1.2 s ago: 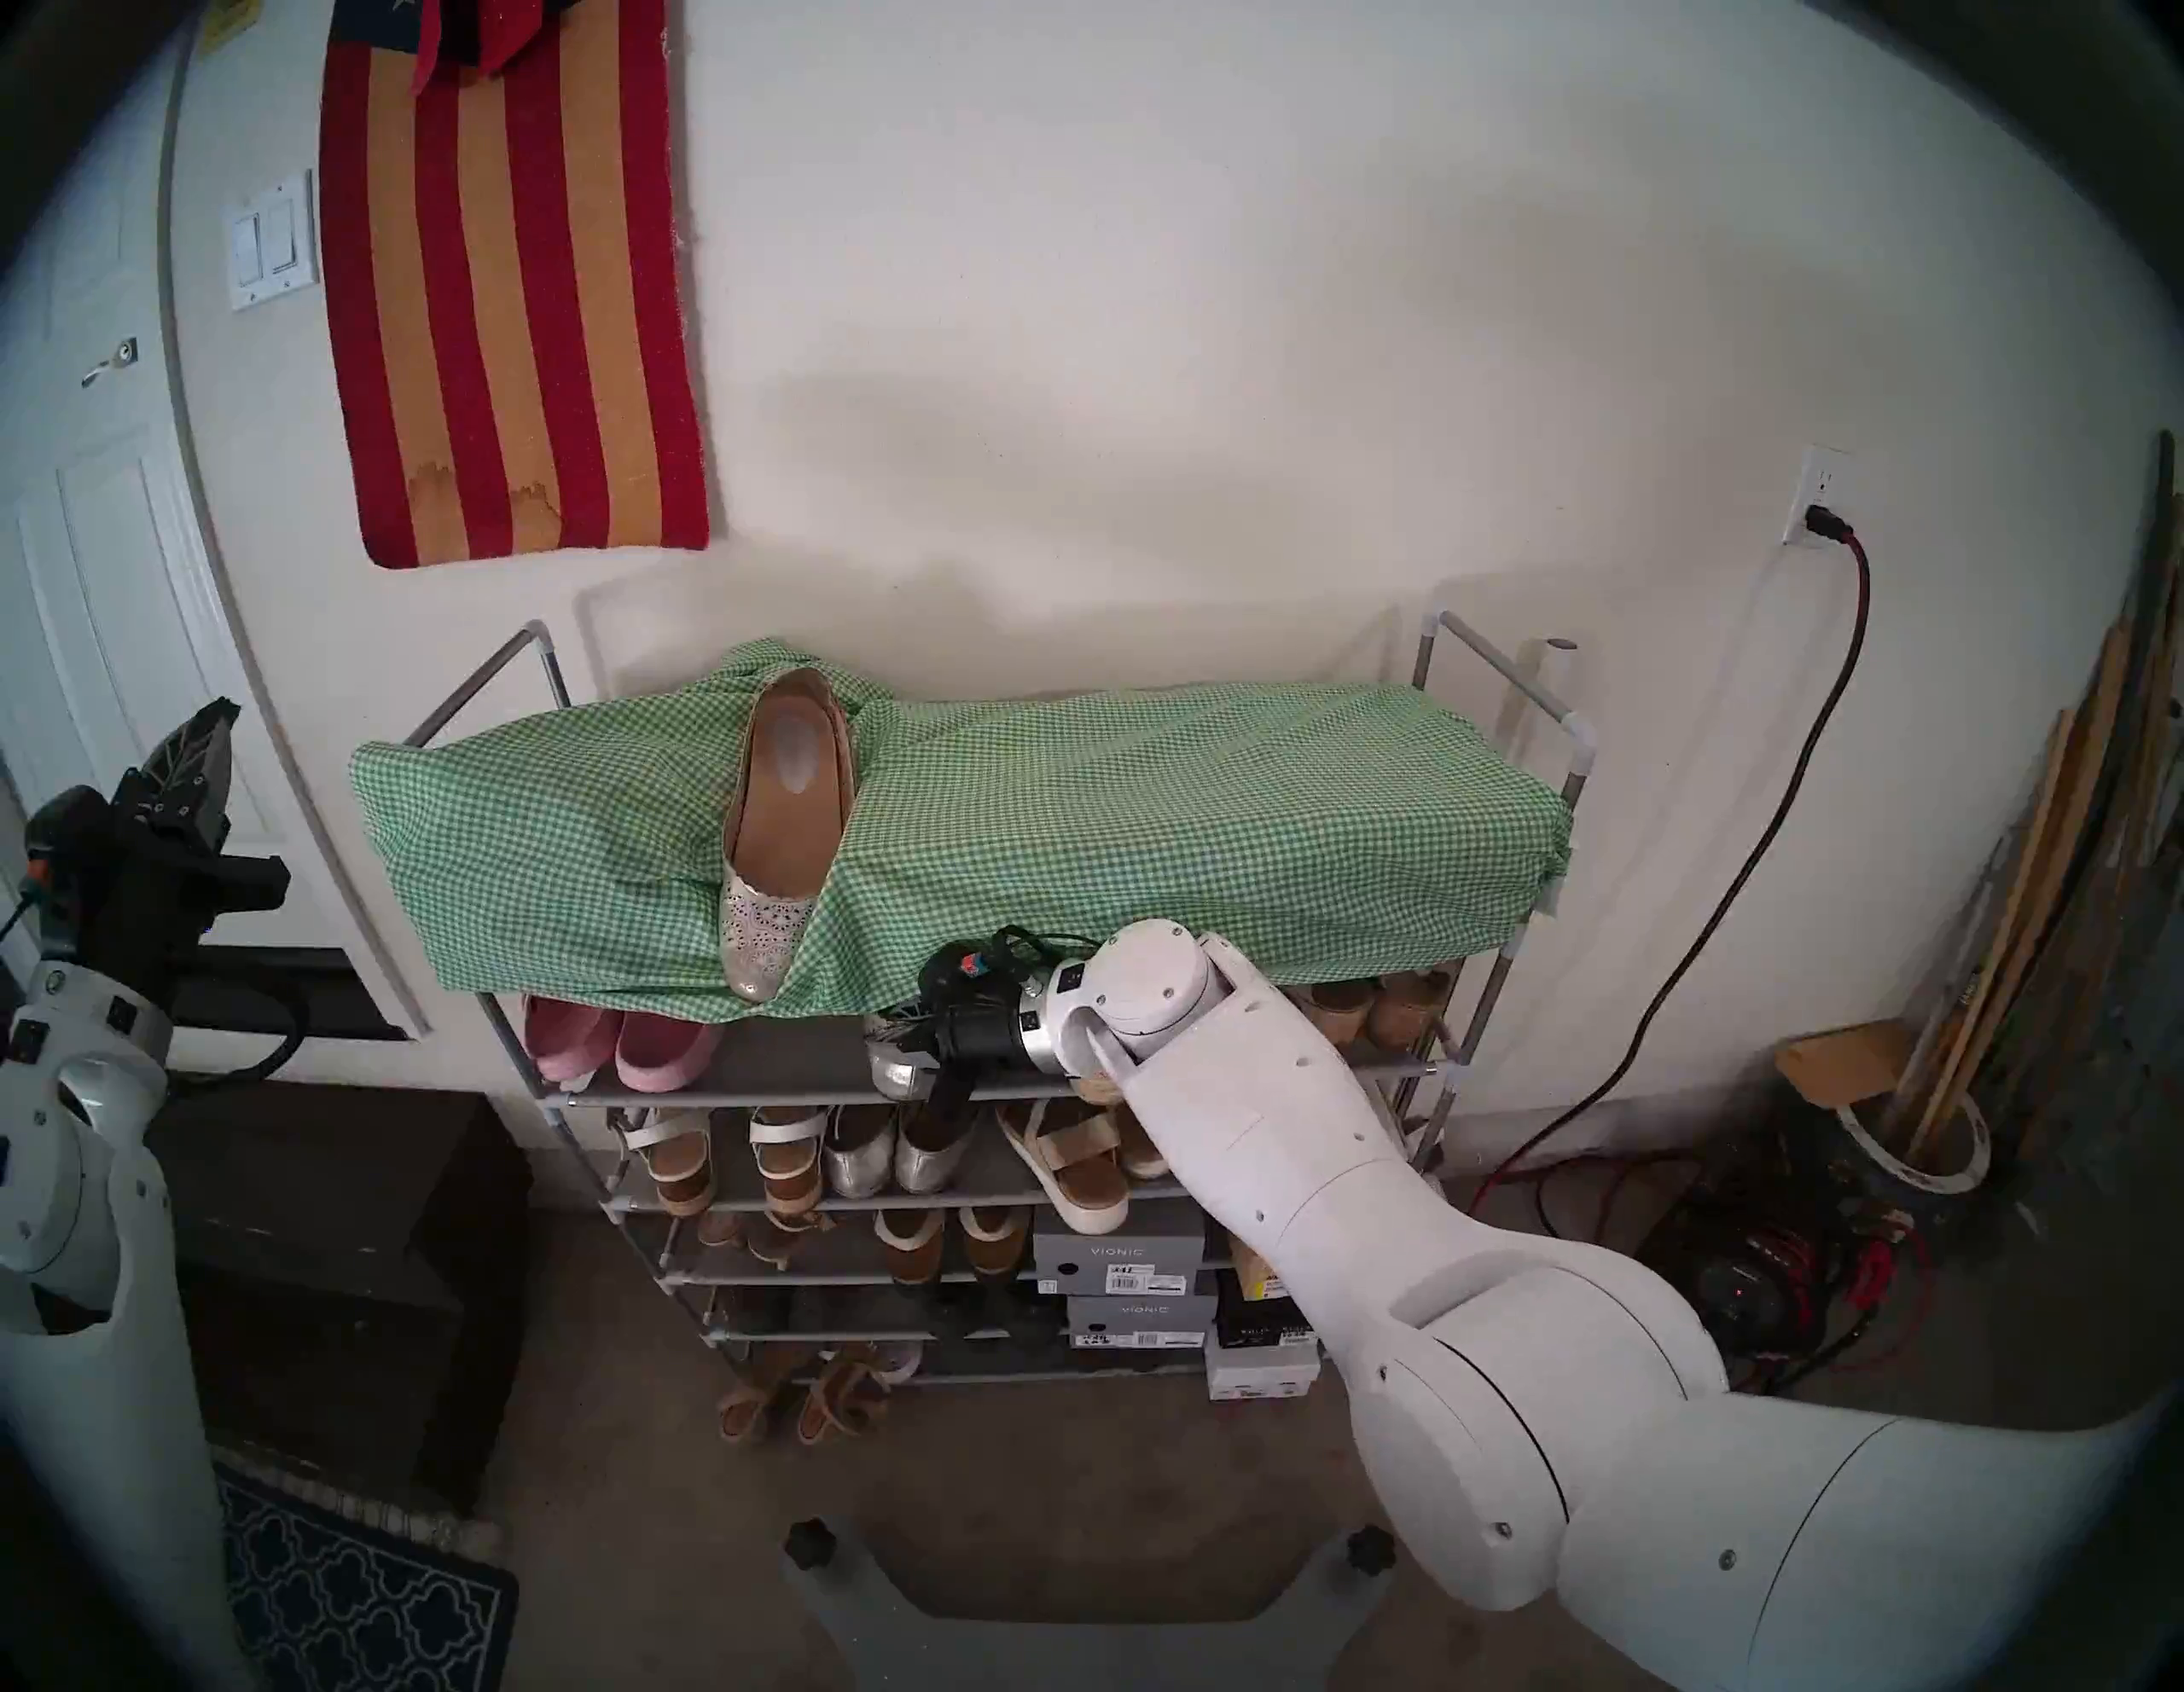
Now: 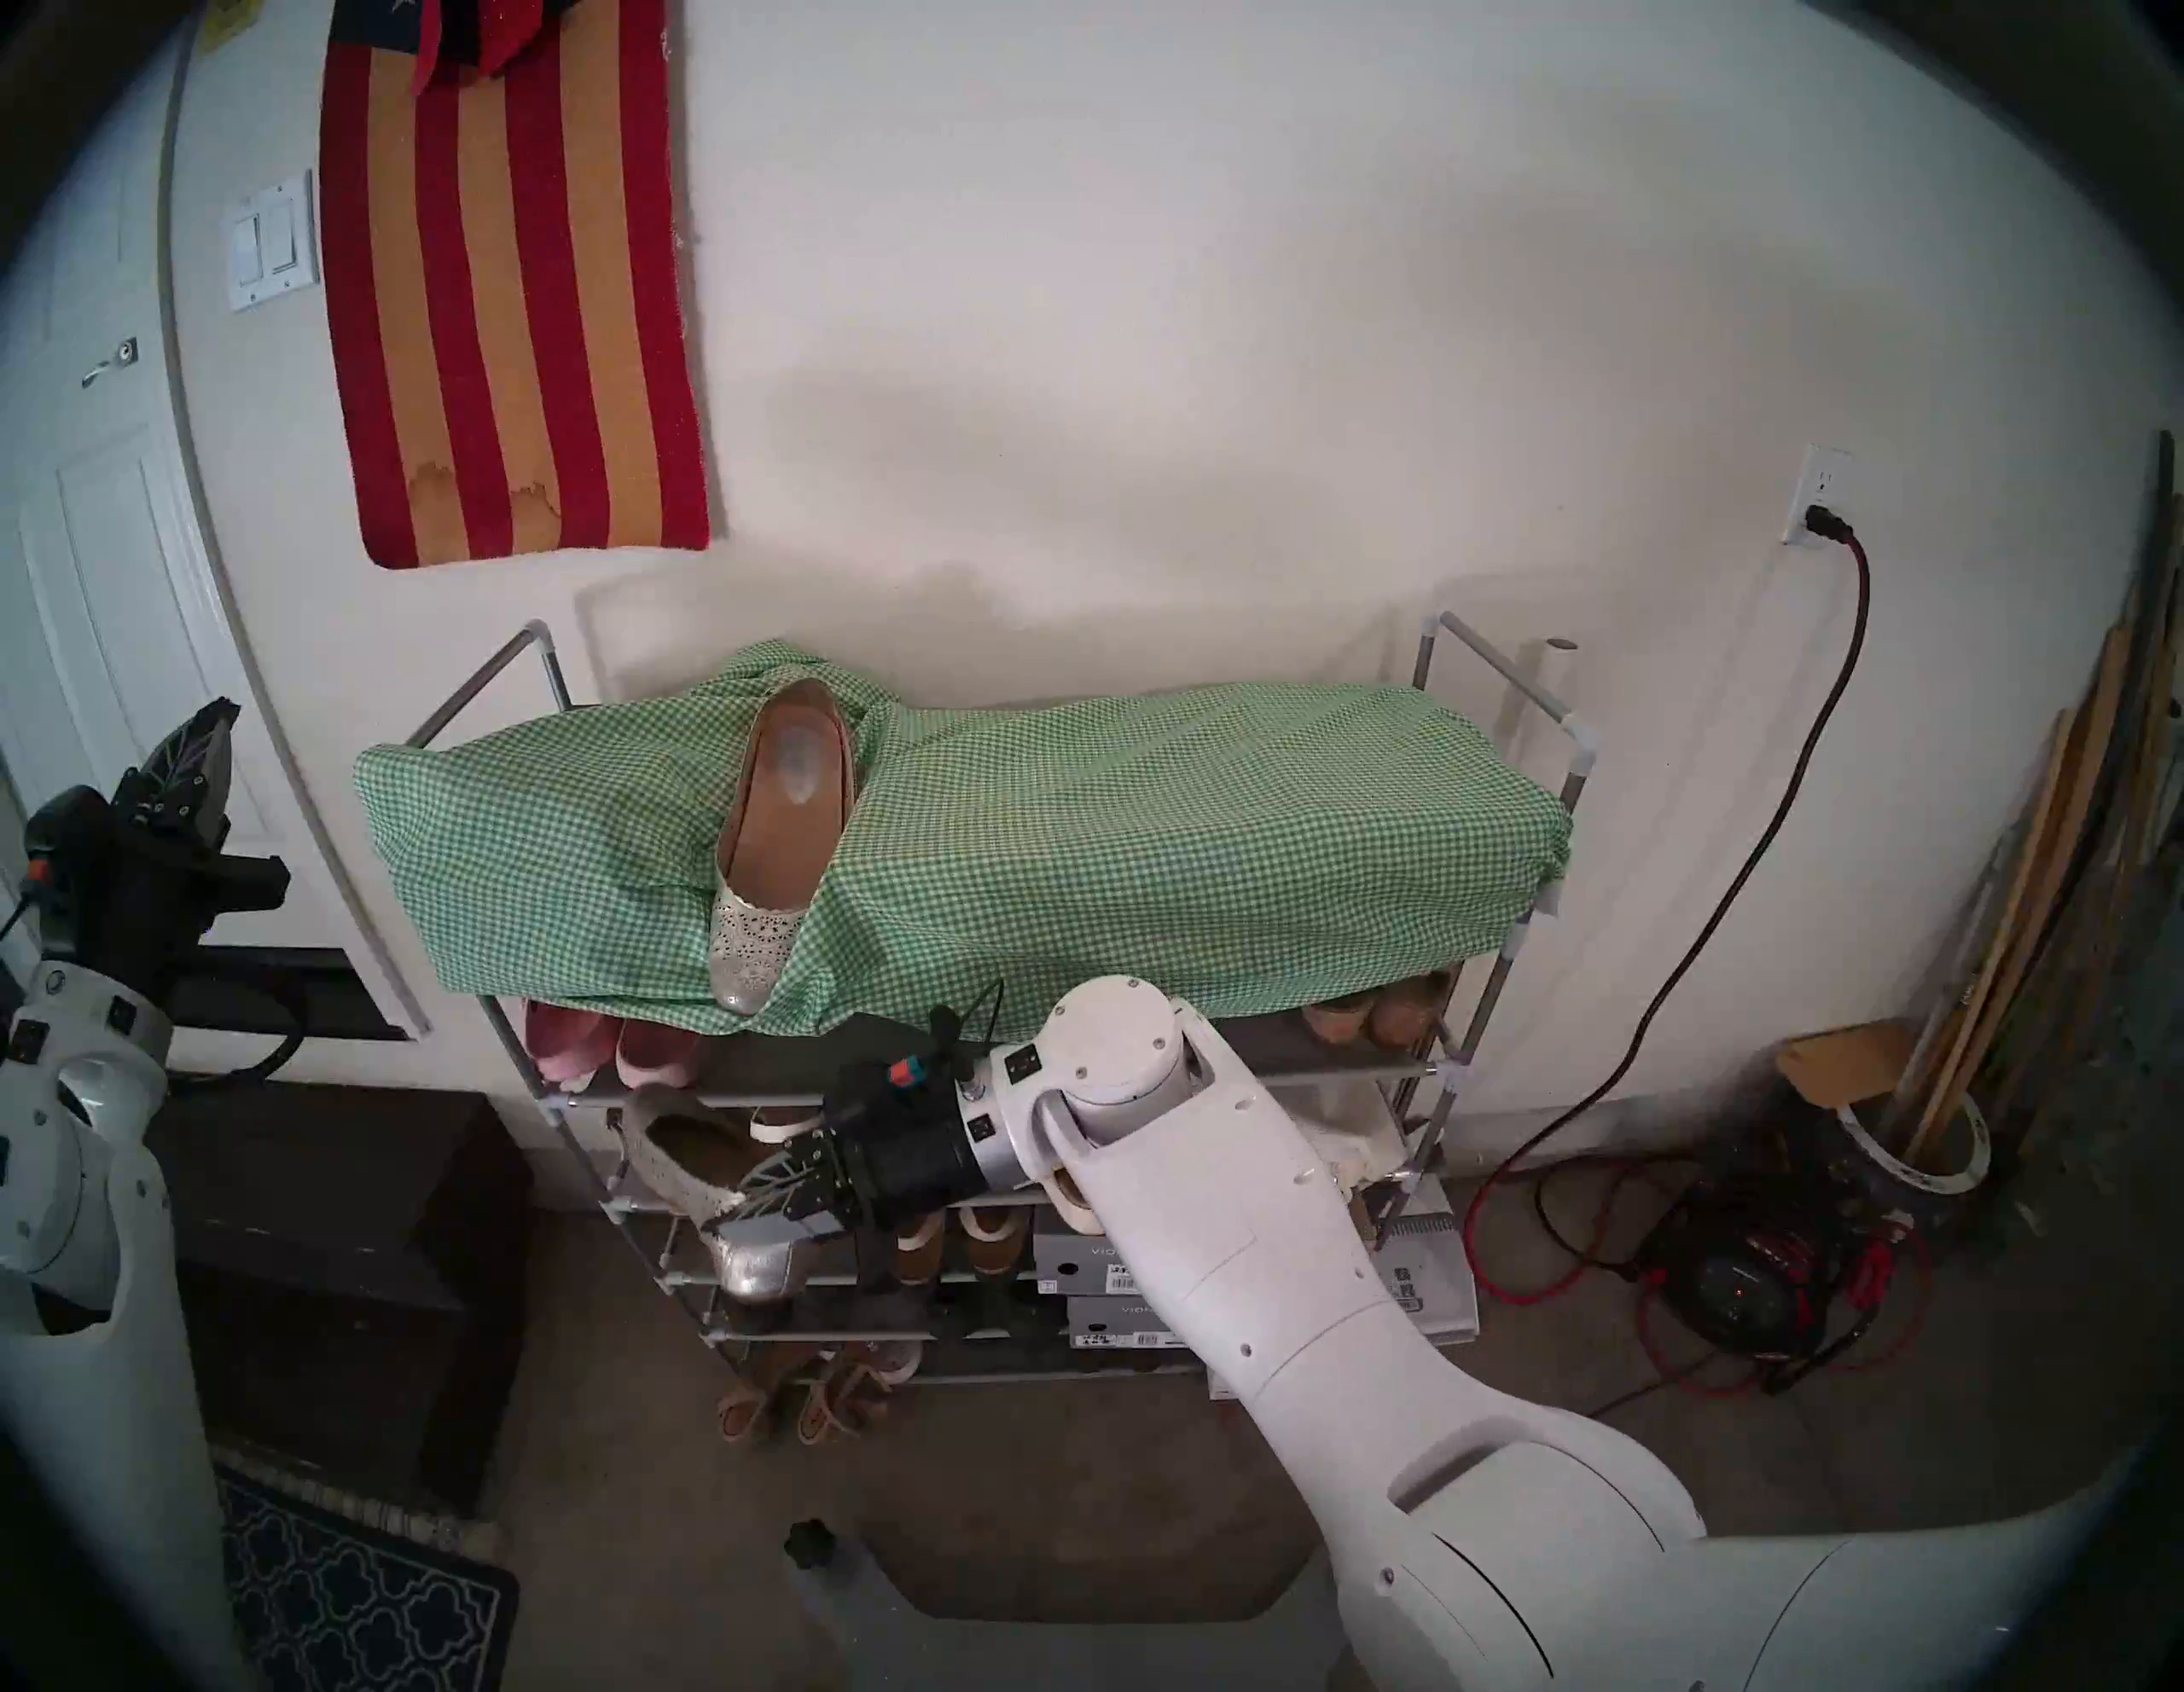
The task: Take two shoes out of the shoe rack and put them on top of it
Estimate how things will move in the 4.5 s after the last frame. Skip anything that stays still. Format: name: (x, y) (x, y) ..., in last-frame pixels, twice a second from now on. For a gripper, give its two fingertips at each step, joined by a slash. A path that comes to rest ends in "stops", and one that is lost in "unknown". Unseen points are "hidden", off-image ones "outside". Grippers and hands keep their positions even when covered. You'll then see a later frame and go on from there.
silver heeled shoe: (706, 1201) (737, 1296) (727, 1194) (773, 1061) (835, 948) (966, 864) (1081, 801) (1154, 758) (1127, 762) (1116, 767)
robot's right gripper: (717, 1221)/(717, 1233) (743, 1305)/(744, 1318) (743, 1215)/(744, 1229) (784, 1029)/(784, 1044) (868, 924)/(867, 939) (965, 841)/(963, 846) (1080, 771)/(1078, 776) (1130, 765)/(1128, 769) (1216, 745)/(1202, 850) (1292, 580)/(1264, 688)

